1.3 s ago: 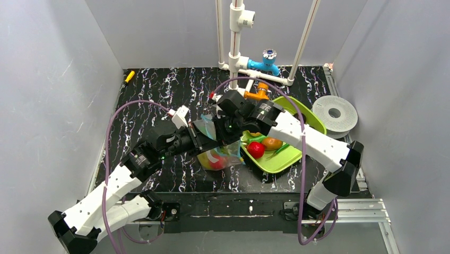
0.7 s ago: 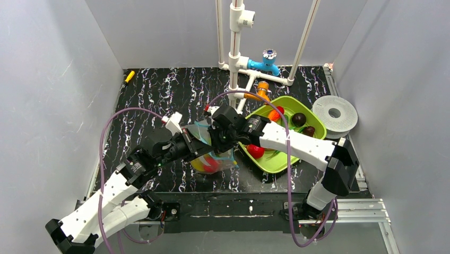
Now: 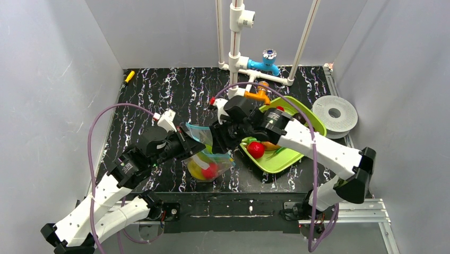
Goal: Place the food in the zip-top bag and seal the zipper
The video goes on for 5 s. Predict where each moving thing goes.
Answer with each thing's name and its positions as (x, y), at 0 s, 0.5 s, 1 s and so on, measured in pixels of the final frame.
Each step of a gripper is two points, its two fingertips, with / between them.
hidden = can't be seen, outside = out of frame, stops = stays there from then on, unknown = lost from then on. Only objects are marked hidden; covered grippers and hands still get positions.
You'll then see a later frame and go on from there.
green cucumber: hidden hidden hidden hidden (284, 127) (285, 127) (287, 127) (289, 121) (274, 133) (256, 151) (240, 155)
robot's left gripper: (204, 145)/(204, 145) (199, 144)/(199, 144) (195, 143)/(195, 143) (195, 143)/(195, 143) (195, 144)/(195, 144) (197, 144)/(197, 144) (197, 145)/(197, 145) (198, 145)/(198, 145) (201, 145)/(201, 145) stops
robot's right gripper: (213, 151)/(220, 146) (241, 129)/(252, 123) (271, 133)/(284, 133) (276, 134)/(286, 137) (284, 133)/(293, 139) (282, 128)/(289, 133) (283, 133)/(286, 135) (286, 123)/(287, 124) (264, 151)/(264, 151) (258, 166)/(258, 166) (240, 169)/(240, 169)

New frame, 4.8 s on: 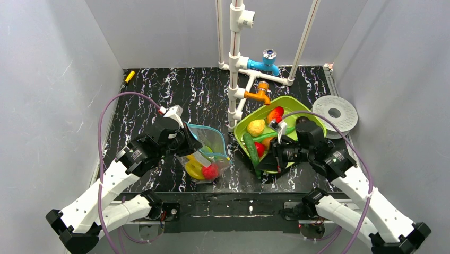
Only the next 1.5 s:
green cucumber: (252, 155) (228, 156) (217, 150) (207, 145)
robot's right gripper: (256, 167)/(256, 167) (235, 167)/(235, 166) (223, 157)/(223, 157) (209, 150)/(210, 149)

